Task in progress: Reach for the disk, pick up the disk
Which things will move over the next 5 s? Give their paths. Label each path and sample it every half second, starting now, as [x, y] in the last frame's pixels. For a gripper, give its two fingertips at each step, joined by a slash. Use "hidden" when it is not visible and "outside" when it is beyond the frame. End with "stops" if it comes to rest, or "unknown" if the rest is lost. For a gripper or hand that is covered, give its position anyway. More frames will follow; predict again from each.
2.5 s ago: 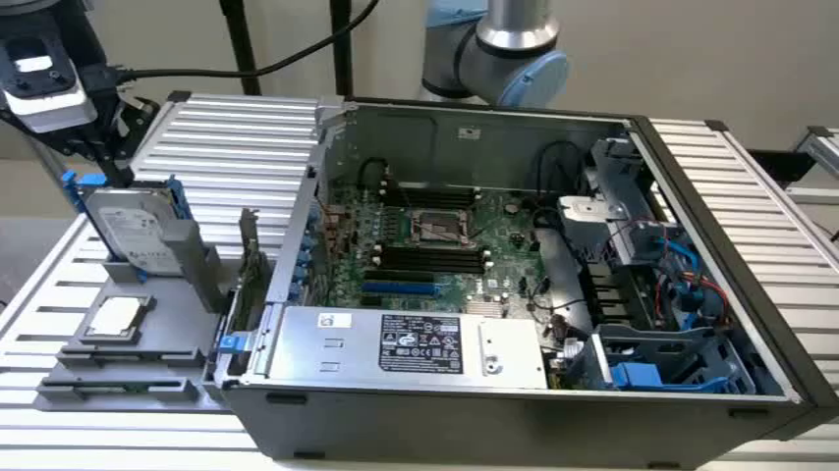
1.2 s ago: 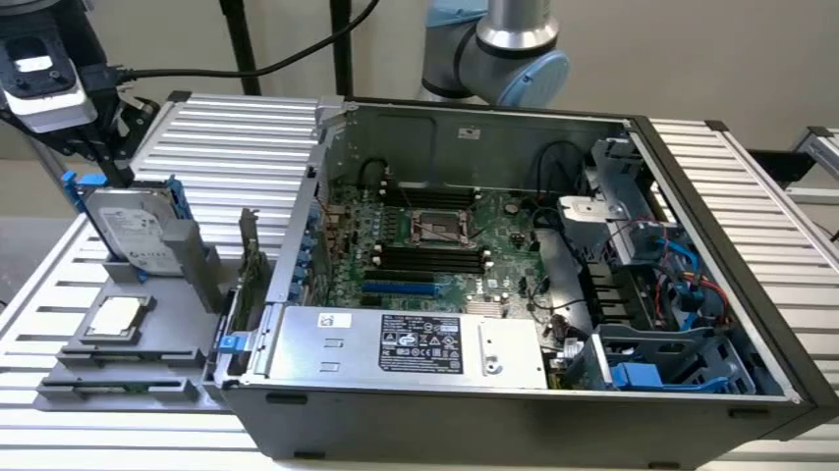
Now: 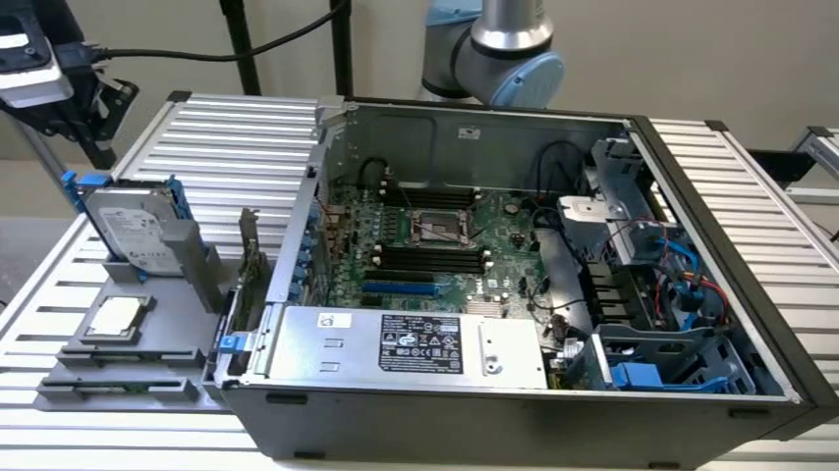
gripper: [117, 171]/[116, 171] [100, 168]/[99, 168] [95, 168]/[94, 168] [93, 166]/[92, 166] [91, 164]/[91, 164] [89, 160]/[89, 160] stops

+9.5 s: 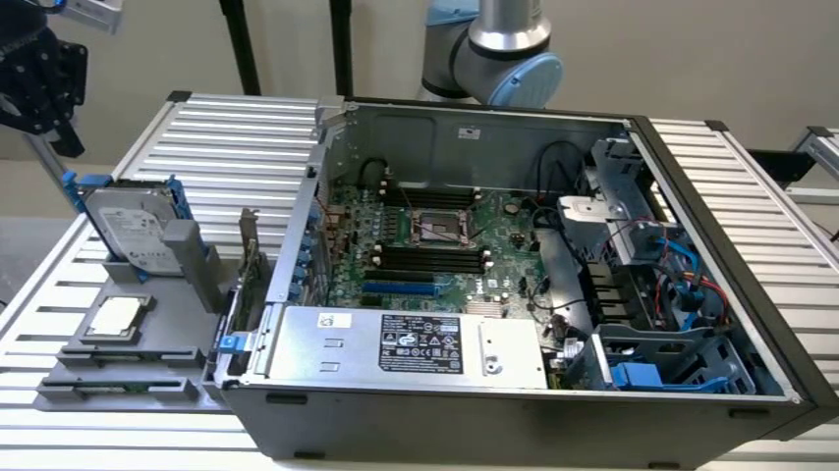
gripper: [81, 160]/[81, 161] [84, 163]/[83, 163] [87, 164]/[87, 165] [88, 166]/[88, 166] [91, 166]/[90, 167] [93, 164]/[89, 170] [98, 157]/[85, 178] [103, 161]/[87, 186] [107, 167]/[92, 192] [111, 174]/[96, 198] [114, 179]/[100, 203]

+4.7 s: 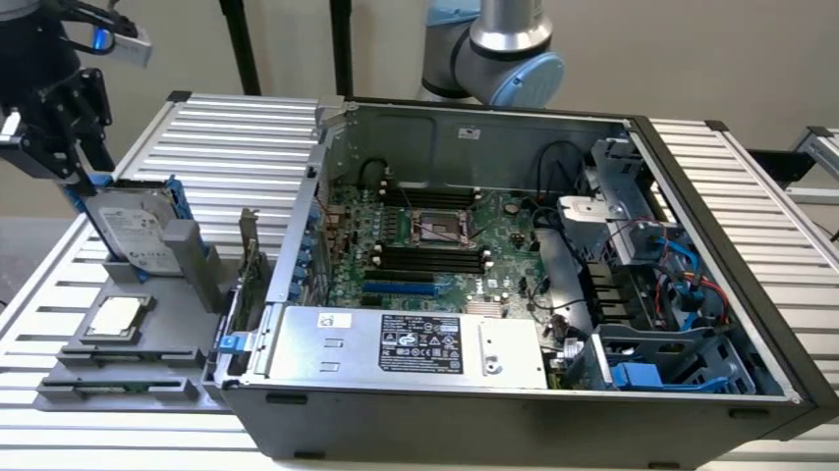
gripper: [112, 176]/[98, 200] [115, 181]/[101, 205] [119, 186]/[105, 211] [122, 192]/[109, 216] stops

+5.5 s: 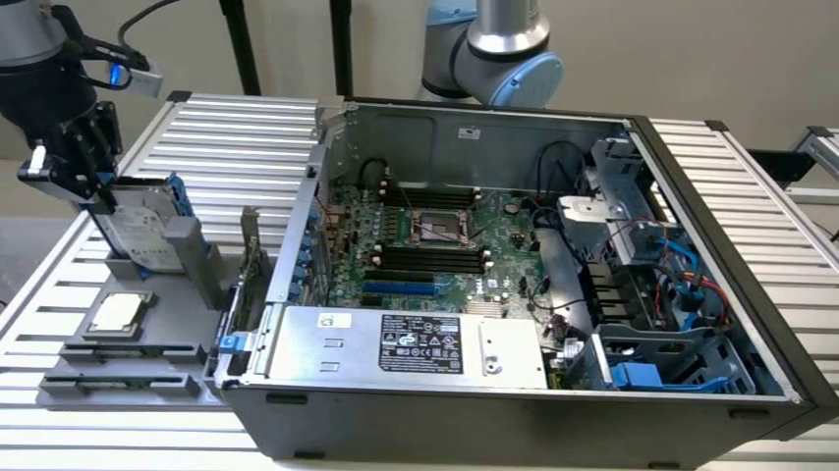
hard disk in blue caddy: [144, 228] [142, 228] [140, 229] [139, 229] [139, 229] [139, 228] [139, 226] [133, 215] [127, 204] [122, 189] [117, 175]
gripper: [123, 201]/[116, 216] [123, 202]/[116, 216] [119, 204]/[111, 219] [117, 207]/[109, 222] [117, 208]/[109, 222] [117, 207]/[110, 221] [117, 204]/[109, 219] [110, 194]/[103, 209] [101, 180]/[93, 194] [92, 164]/[83, 179] [87, 148]/[77, 163]

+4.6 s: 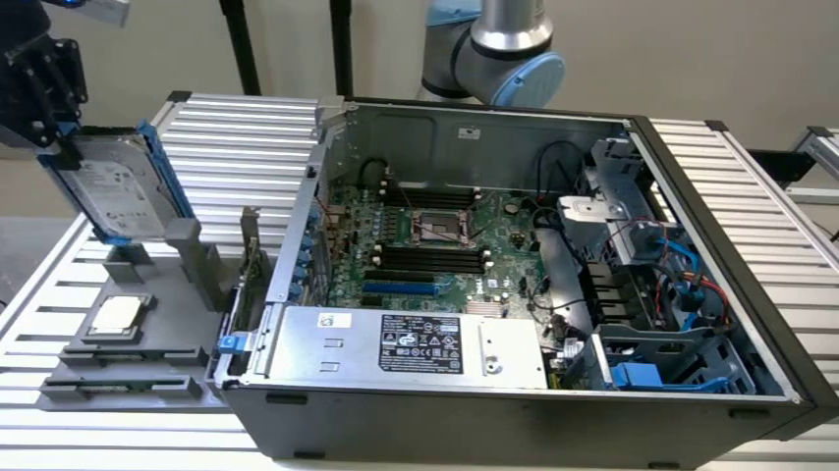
hard disk in blue caddy: [121, 186] [116, 172] [113, 156] [111, 139] [115, 121] [122, 108] [134, 101] [147, 94] [162, 91] [179, 89] [196, 88]
gripper: [91, 161]/[81, 176] [87, 145]/[77, 160] [84, 129]/[74, 144] [81, 112]/[70, 128] [81, 95]/[69, 110] [84, 78]/[72, 94] [94, 69]/[83, 85] [109, 65]/[98, 81] [126, 61]/[116, 77] [144, 57]/[134, 74] [163, 55]/[154, 73]

